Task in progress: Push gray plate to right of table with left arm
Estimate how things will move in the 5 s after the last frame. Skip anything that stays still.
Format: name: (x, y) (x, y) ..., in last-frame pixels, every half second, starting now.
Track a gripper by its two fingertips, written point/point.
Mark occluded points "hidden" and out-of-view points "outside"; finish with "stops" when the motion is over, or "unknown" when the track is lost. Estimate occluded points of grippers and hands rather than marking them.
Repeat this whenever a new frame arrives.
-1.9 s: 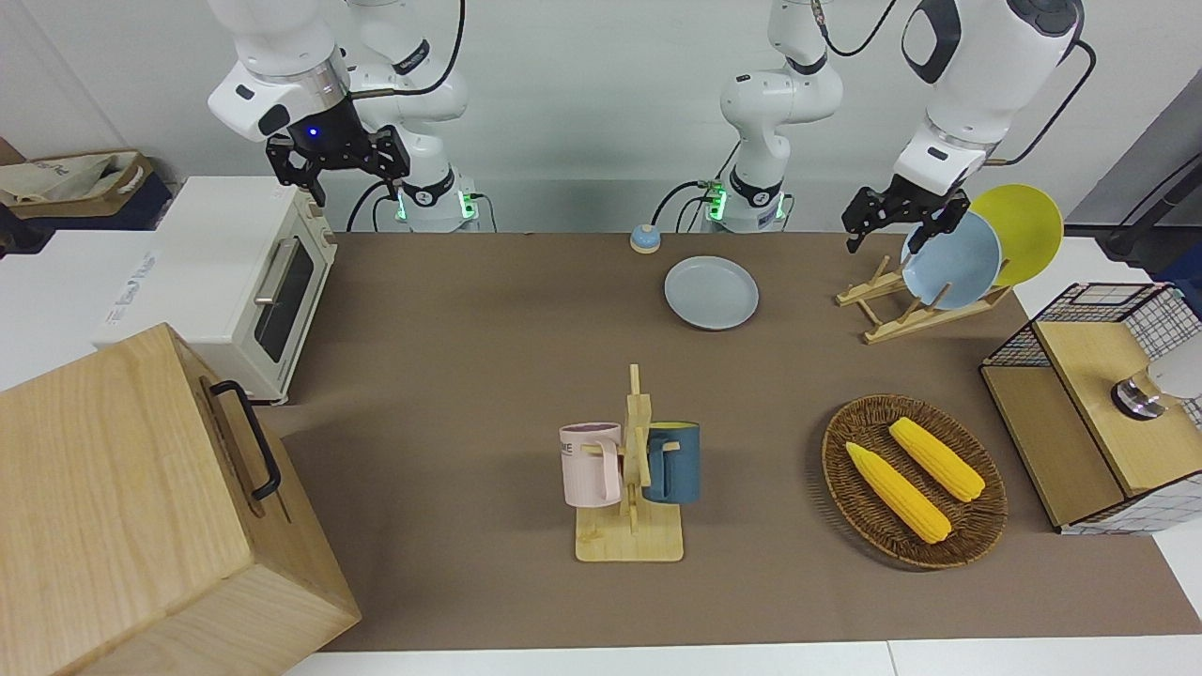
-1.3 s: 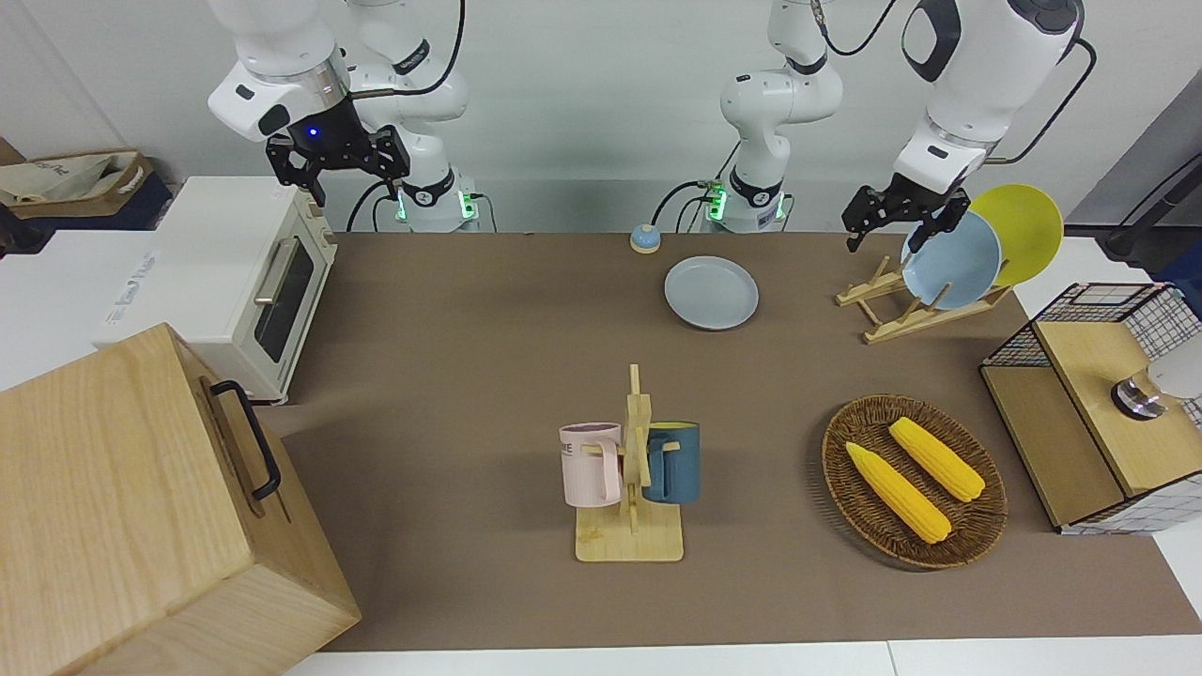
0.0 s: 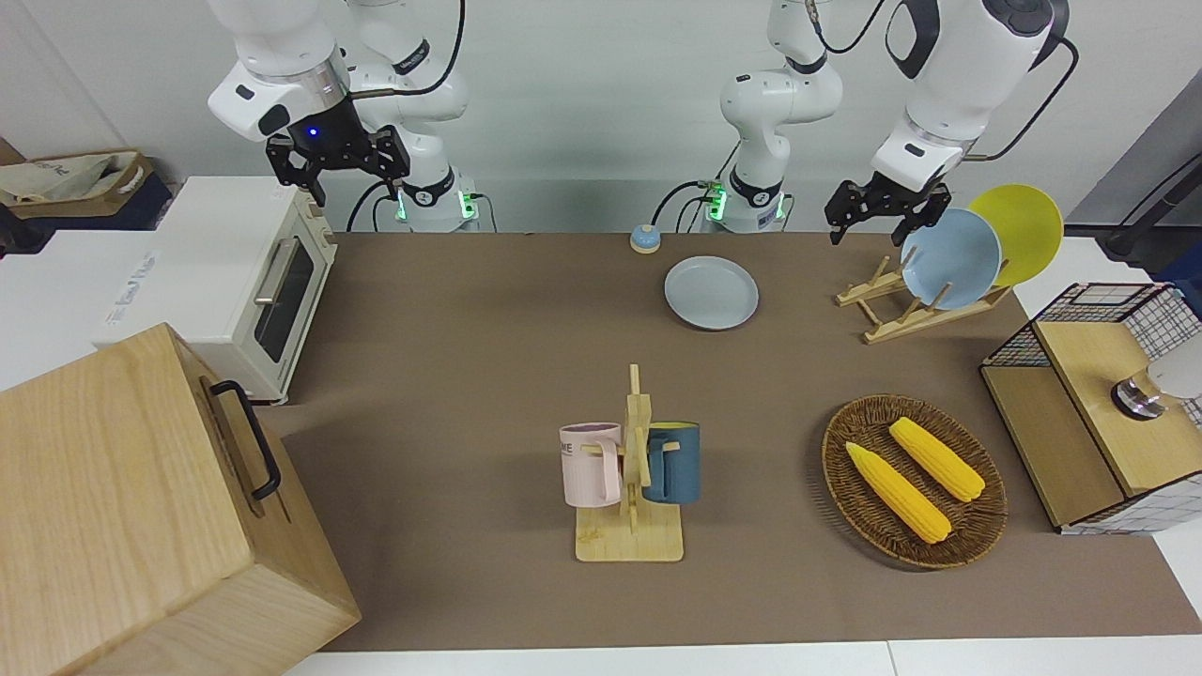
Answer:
right gripper: (834, 244)/(896, 246) (806, 237)/(866, 239) (763, 252)/(817, 256) (758, 261)/(810, 264) (753, 270)/(804, 272) (744, 283)/(793, 284) (734, 295)/(781, 295) (733, 298)/(779, 298) (738, 304)/(768, 304) (749, 304)/(757, 304) (749, 304)/(757, 304)

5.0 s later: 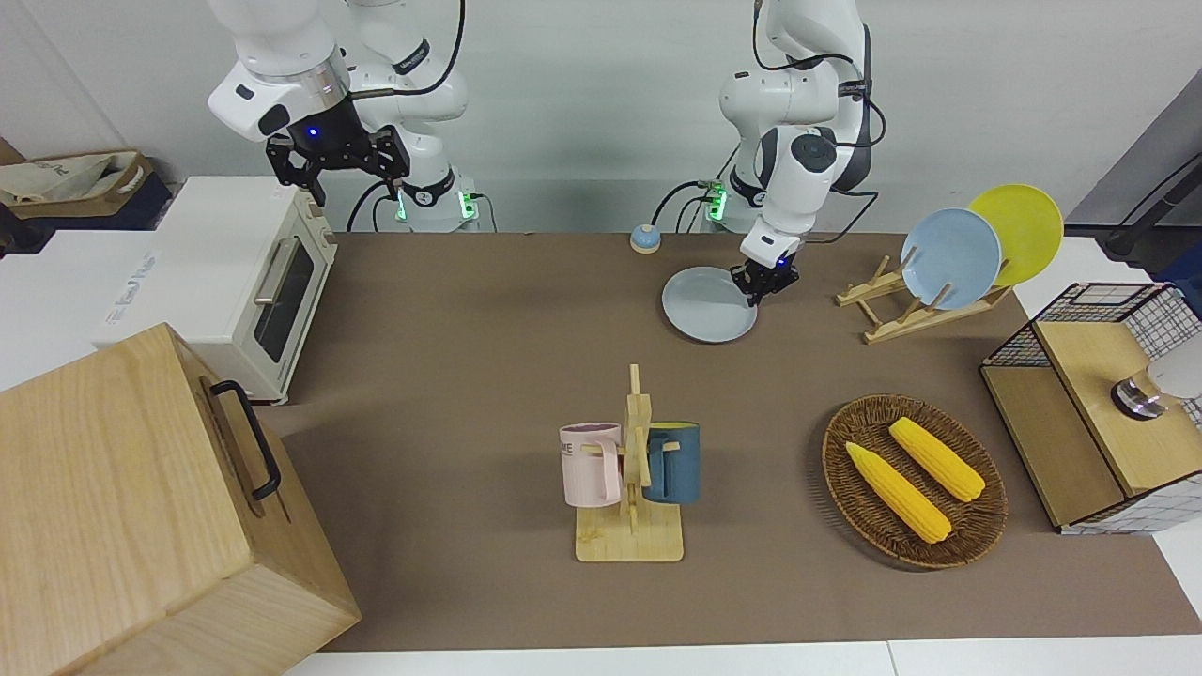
gray plate: (710, 304) (695, 307) (674, 310) (621, 313) (593, 316) (569, 320) (531, 322) (492, 324) (481, 325) stops
right gripper: (749, 304)/(757, 304) (735, 306)/(742, 306) (715, 308)/(721, 308) (663, 309)/(668, 309) (634, 312)/(640, 312) (609, 314)/(614, 314) (572, 315)/(578, 315) (535, 315)/(541, 315) (524, 317)/(530, 317) (512, 318)/(536, 315) (501, 320)/(548, 312)

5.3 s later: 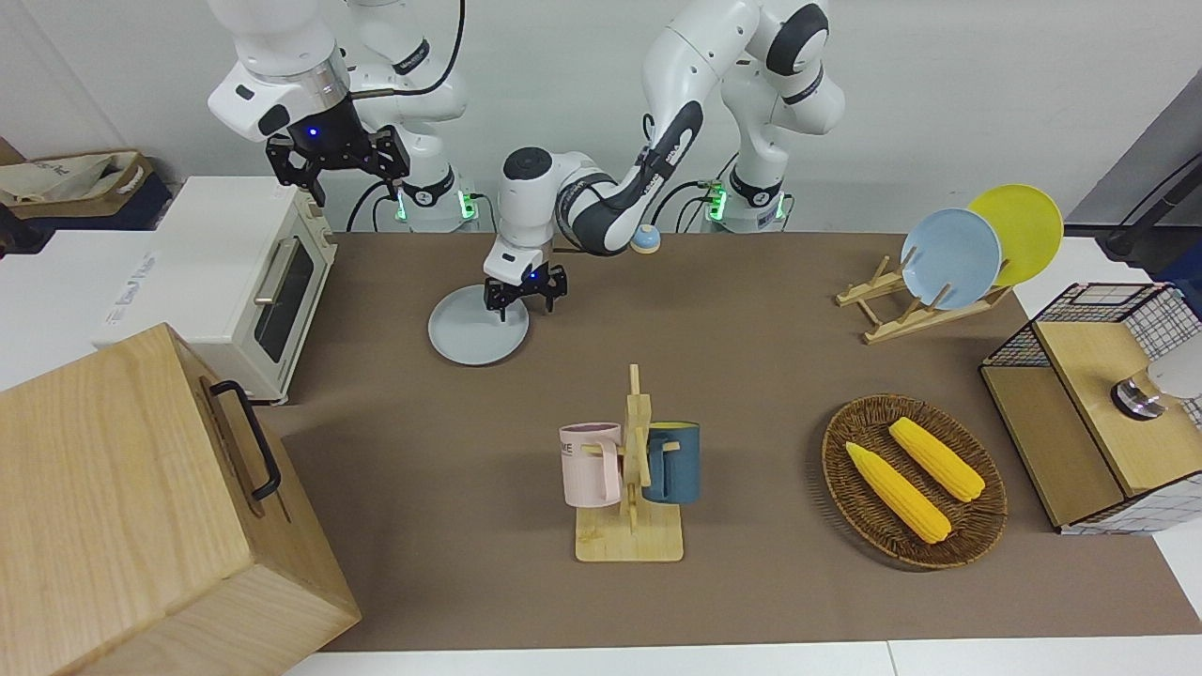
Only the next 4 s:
right gripper: (503, 321)/(550, 312) (523, 325)/(572, 315) (539, 321)/(590, 312) (567, 312)/(618, 303) (611, 301)/(664, 294) (657, 291)/(712, 284) (729, 276)/(787, 272) (812, 259)/(872, 259) (838, 248)/(900, 250)

